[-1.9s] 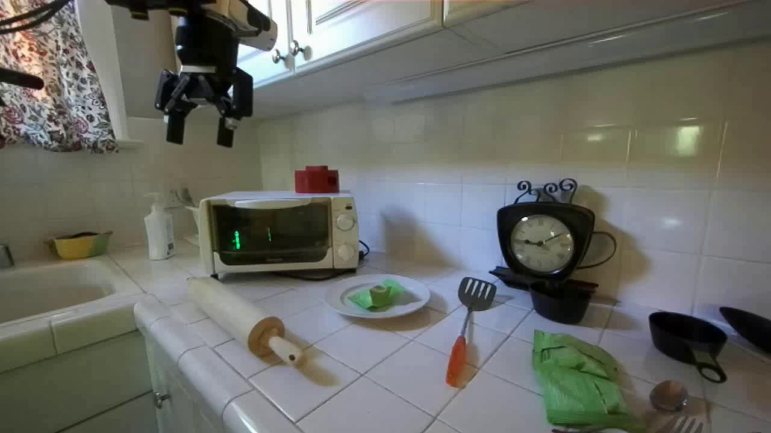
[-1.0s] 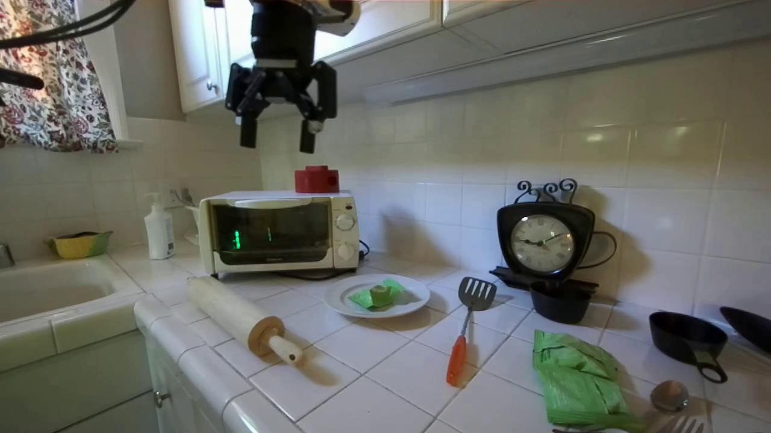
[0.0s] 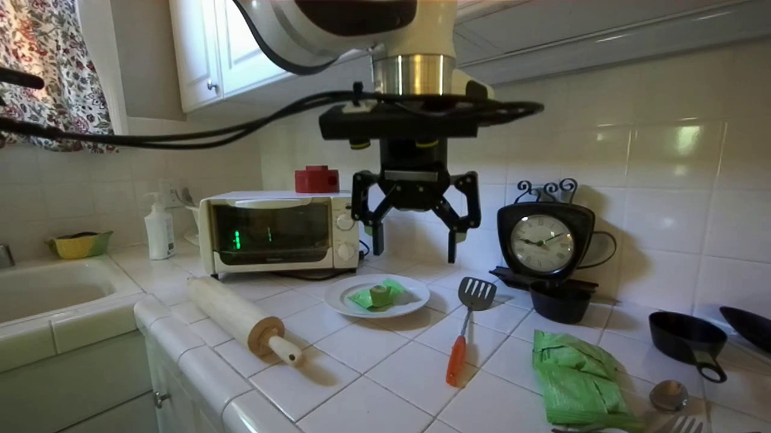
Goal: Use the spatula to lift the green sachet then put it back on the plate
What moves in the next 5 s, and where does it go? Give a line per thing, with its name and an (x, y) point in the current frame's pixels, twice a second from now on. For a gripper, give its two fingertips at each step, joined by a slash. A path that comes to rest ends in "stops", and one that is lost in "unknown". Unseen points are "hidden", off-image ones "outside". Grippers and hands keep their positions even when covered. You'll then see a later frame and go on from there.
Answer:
gripper: (449, 260)/(382, 253) (465, 308)/(400, 292) (467, 315)/(406, 296) (467, 315)/(407, 296) (463, 318)/(403, 298) (468, 323)/(408, 304) (468, 328)/(409, 308) (477, 337)/(416, 321) (483, 349)/(422, 335) (481, 359)/(427, 346) (470, 363)/(439, 355)

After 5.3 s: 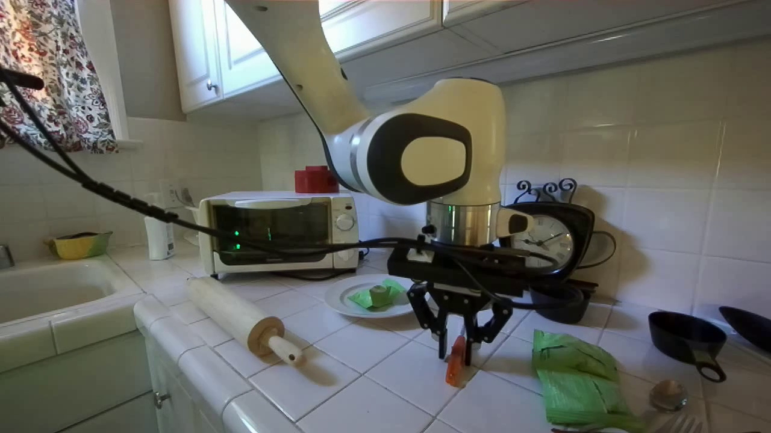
orange-handled spatula: (466, 325) (466, 325) (475, 326) (477, 322) (457, 295) (438, 287) (427, 299) (416, 301) (408, 302) (400, 303) (392, 304)
gripper: (467, 361)/(443, 355) (462, 359)/(449, 356) (479, 355)/(465, 354) (479, 352)/(464, 353) (456, 319)/(443, 324) (435, 299)/(424, 306) (425, 310)/(413, 319) (412, 310)/(401, 318) (405, 311)/(394, 320) (393, 312)/(383, 322) (388, 312)/(377, 323)

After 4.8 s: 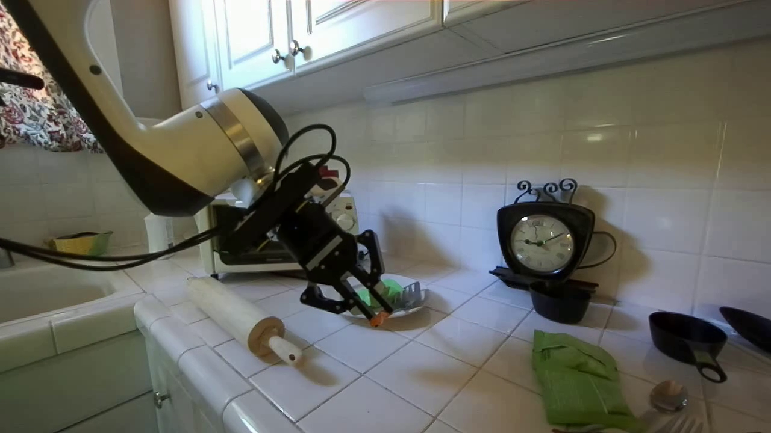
orange-handled spatula: (395, 303) (387, 304) (381, 304) (373, 306) (366, 308) (367, 304) (366, 306) (358, 306) (354, 306) (350, 307) (347, 307)
small green sachet: (376, 295) (371, 294) (363, 295) (357, 295) (351, 295) (351, 295) (350, 295) (344, 293) (341, 293) stops
gripper: (390, 311)/(380, 322) (382, 314)/(372, 325) (375, 312)/(365, 323) (366, 310)/(356, 322) (359, 315)/(348, 325) (359, 307)/(347, 316) (359, 310)/(348, 320) (351, 310)/(340, 320) (348, 311)/(337, 320) (342, 312)/(330, 320) (340, 313)/(327, 321)

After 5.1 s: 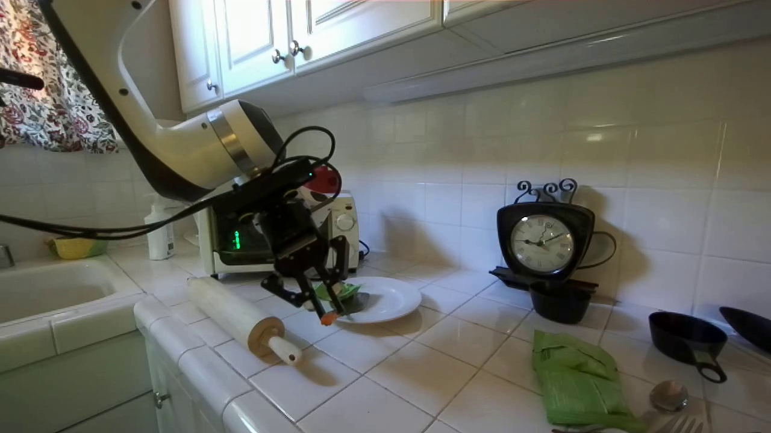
orange-handled spatula: (347, 307) (353, 308) (354, 309) (353, 305) (351, 301) (349, 296) (350, 287) (348, 270) (345, 252) (342, 233) (336, 225)
small green sachet: (335, 293) (337, 293) (338, 292) (338, 289) (338, 285) (337, 281) (338, 270) (337, 254) (335, 237) (334, 220) (330, 215)
gripper: (340, 313)/(328, 321) (348, 314)/(335, 321) (351, 317)/(338, 324) (355, 309)/(341, 316) (346, 300)/(332, 305) (345, 297)/(331, 302) (347, 290)/(332, 294) (346, 271)/(330, 276) (343, 254)/(327, 259) (338, 230)/(322, 235) (331, 217)/(314, 222)

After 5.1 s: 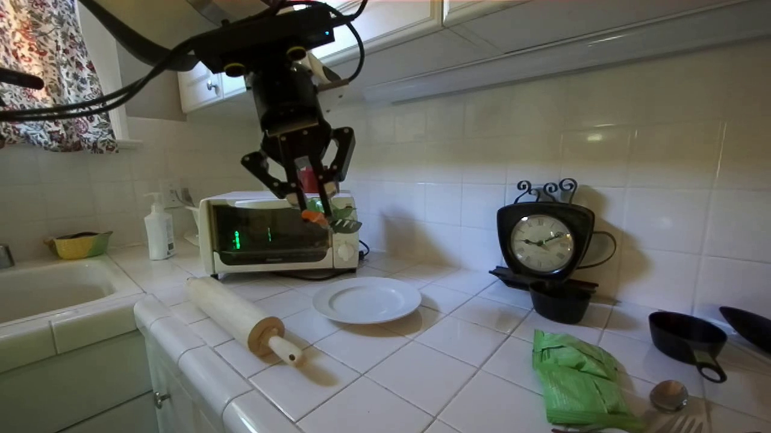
orange-handled spatula: (334, 223) (321, 224) (295, 233) (278, 244) (276, 248) (284, 246) (301, 244) (335, 246) (355, 266) (364, 292) (371, 310)
small green sachet: (329, 214) (321, 218) (299, 226) (285, 235) (283, 237) (291, 236) (306, 233) (336, 233) (361, 249) (372, 272) (378, 287)
gripper: (328, 218)/(312, 223) (316, 219)/(300, 224) (294, 227)/(279, 232) (280, 240)/(266, 244) (279, 242)/(264, 247) (280, 242)/(265, 247) (301, 240)/(286, 244) (327, 238)/(311, 242) (343, 274)/(328, 277) (345, 308)/(331, 311) (353, 327)/(339, 332)

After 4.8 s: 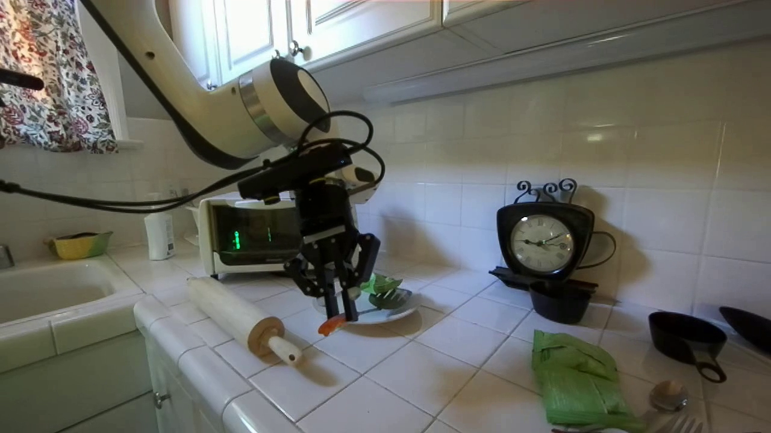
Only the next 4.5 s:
orange-handled spatula: (370, 308) (374, 312) (386, 301) (400, 287) (421, 284) (454, 294) (457, 313) (461, 330) (465, 337) (465, 337)
gripper: (351, 320)/(337, 324) (354, 330)/(341, 336) (367, 318)/(356, 326) (389, 301)/(380, 311) (411, 297)/(401, 307) (437, 318)/(426, 325) (435, 348)/(424, 352) (440, 366)/(428, 368) (450, 361)/(423, 366) (433, 310)/(376, 325)

